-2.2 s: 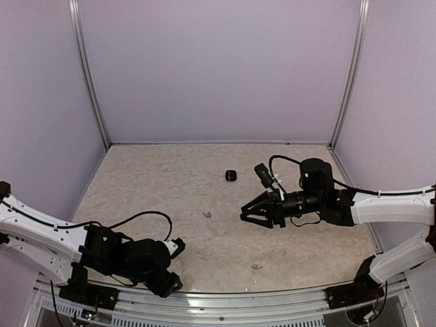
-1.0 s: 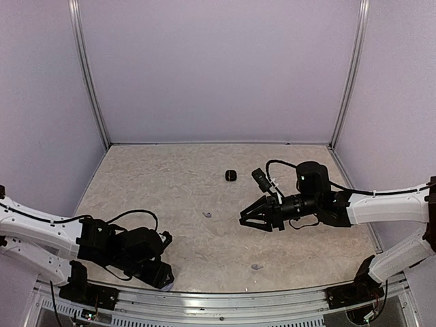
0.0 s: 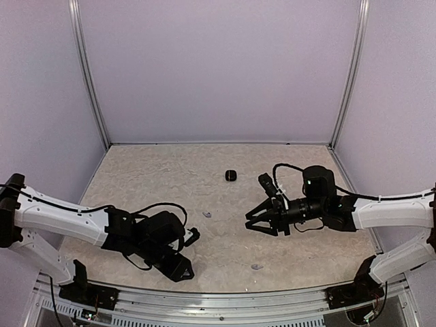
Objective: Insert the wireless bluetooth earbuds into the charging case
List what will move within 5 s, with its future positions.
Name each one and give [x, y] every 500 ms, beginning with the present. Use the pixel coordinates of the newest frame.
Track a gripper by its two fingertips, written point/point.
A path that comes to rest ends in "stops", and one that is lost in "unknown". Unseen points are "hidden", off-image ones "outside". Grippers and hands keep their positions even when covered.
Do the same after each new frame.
purple charging case: [185, 273] [214, 275] [216, 281] [217, 286] [217, 289] [231, 249] [235, 235] stops
robot's left gripper: [181, 269]/[192, 276] [211, 273]/[214, 282] [214, 280]/[212, 289] [216, 284]/[212, 293] [215, 287]/[211, 295] [208, 218]/[208, 239] [214, 211]/[218, 231] [230, 227]/[232, 241] [232, 230]/[234, 239] [231, 228]/[232, 235] [231, 228]/[232, 235]
robot's right gripper: [247, 225]/[247, 217] [242, 256]/[239, 241] [235, 293]/[227, 271] [222, 296]/[215, 275] [217, 295]/[212, 284] [232, 256]/[231, 246] [239, 238]/[238, 230] [236, 239]/[235, 232] [236, 240]/[236, 232] [237, 239]/[237, 224] [235, 243]/[235, 232]

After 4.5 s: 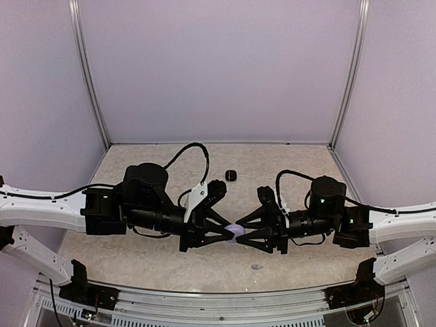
purple charging case: [234, 233] [235, 232] [236, 233] [236, 232] [235, 233] [235, 231] [235, 229] [239, 222] [244, 215] [249, 208] [257, 205]
robot's left gripper: [231, 228]/[232, 235] [231, 228]/[232, 235] [233, 229]/[234, 236] [233, 228]/[234, 236] [224, 206]/[227, 218] [224, 211]/[228, 233] [230, 212]/[235, 232] [225, 202]/[231, 220] [219, 194]/[227, 212] [202, 173]/[214, 188] [211, 196]/[220, 211]
robot's right gripper: [237, 239]/[237, 224] [235, 243]/[235, 232] [235, 245]/[234, 234] [234, 243]/[233, 236] [234, 242]/[233, 235] [234, 239]/[233, 233] [233, 238]/[233, 232] [234, 237]/[233, 230] [234, 236]/[234, 230] [250, 216]/[251, 212] [258, 212]/[259, 208]

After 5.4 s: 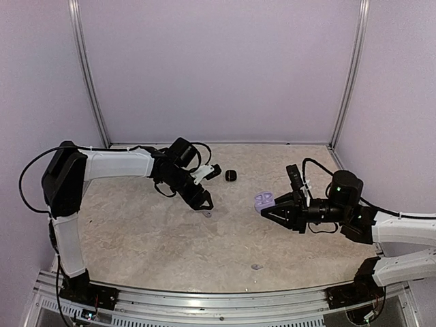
purple charging case: [264, 202] [266, 204] [269, 206] [270, 206] [270, 206] [270, 205] [269, 202] [269, 199] [256, 185] [248, 185] [240, 185]
purple earbud: [207, 215] [207, 215] [207, 215] [206, 217] [206, 217] [206, 218] [205, 217] [205, 216] [211, 176] [219, 178] [227, 180]
robot's left gripper: [203, 198]/[212, 209] [207, 204]/[216, 213] [204, 216]/[213, 223] [205, 206]/[214, 213] [202, 210]/[212, 215] [205, 212]/[212, 215] [207, 216]/[211, 218] [209, 212]/[211, 214] [212, 169]/[214, 170] [218, 171]/[220, 173] [226, 168]/[227, 171]
robot's right gripper: [262, 212]/[263, 208] [265, 214]/[265, 210] [268, 216]/[268, 212] [268, 216]/[268, 211] [268, 214]/[269, 210] [268, 214]/[269, 210] [268, 214]/[269, 210] [267, 208]/[268, 204] [253, 193]/[254, 189] [240, 203]/[241, 198] [235, 196]/[236, 190]

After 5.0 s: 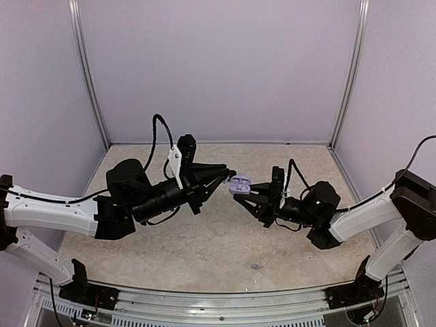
purple charging case: [240, 185] [236, 184] [235, 184] [236, 182] [235, 182] [236, 179] [238, 175] [249, 174] [260, 175] [259, 177] [258, 179]
purple earbud: [227, 180] [229, 180] [230, 179] [230, 177] [230, 178] [232, 195] [234, 225] [166, 261] [95, 269] [92, 270] [88, 270]
robot's left gripper: [226, 168]/[228, 171] [228, 168]/[230, 171] [228, 171]/[230, 175] [226, 171]/[227, 173] [226, 171]/[228, 173] [226, 170]/[227, 172] [228, 178]/[228, 178] [207, 180]/[222, 193] [157, 209]/[175, 207] [109, 238]/[125, 223] [95, 256]/[107, 239]
robot's right gripper: [235, 196]/[236, 190] [230, 194]/[231, 187] [230, 194]/[230, 189] [230, 192]/[231, 186] [230, 192]/[231, 186] [229, 190]/[230, 185] [231, 186]/[232, 180] [244, 180]/[247, 176] [255, 183]/[258, 179] [254, 187]/[256, 183] [254, 187]/[256, 183]

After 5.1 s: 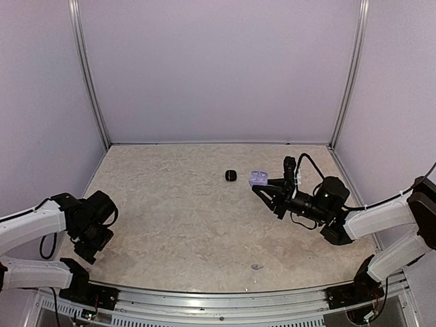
purple charging case: [258, 179] [262, 178] [264, 178] [264, 178] [265, 178] [266, 178] [268, 178] [275, 181] [279, 188] [282, 189] [283, 189]
robot's left gripper: [94, 259]/[105, 242] [87, 268]/[103, 247] [88, 265]/[98, 242] [93, 224]/[99, 218] [89, 238]/[94, 237] [91, 245]/[100, 247] [103, 230]/[128, 225] [201, 223]/[220, 236] [252, 245]/[258, 263] [255, 259]/[256, 274] [256, 266]/[256, 271]
robot's right gripper: [254, 187]/[257, 183] [257, 185]/[260, 182] [260, 186]/[261, 182] [258, 188]/[259, 185] [261, 185]/[262, 182] [263, 183]/[264, 180] [263, 186]/[264, 182] [273, 188]/[274, 185] [276, 196]/[278, 193] [279, 196]/[281, 193] [280, 196]/[282, 192]

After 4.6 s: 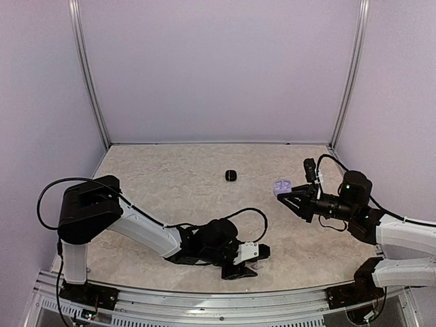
purple charging case: [282, 189] [284, 189] [282, 186] [267, 194] [254, 200] stops
purple earbud: [257, 266] [256, 266] [249, 230] [239, 210] [245, 206] stops
robot's left gripper: [255, 262]/[255, 275] [255, 266]/[255, 270] [247, 230]/[248, 233] [232, 208]/[234, 209] [242, 207]/[243, 207] [245, 209]/[247, 209] [242, 211]/[245, 210] [244, 211]/[246, 211] [244, 207]/[246, 206] [243, 205]/[245, 204] [241, 210]/[243, 209]
robot's right gripper: [279, 196]/[281, 193] [281, 197]/[283, 193] [279, 194]/[281, 189] [263, 204]/[266, 197] [250, 208]/[253, 201] stops

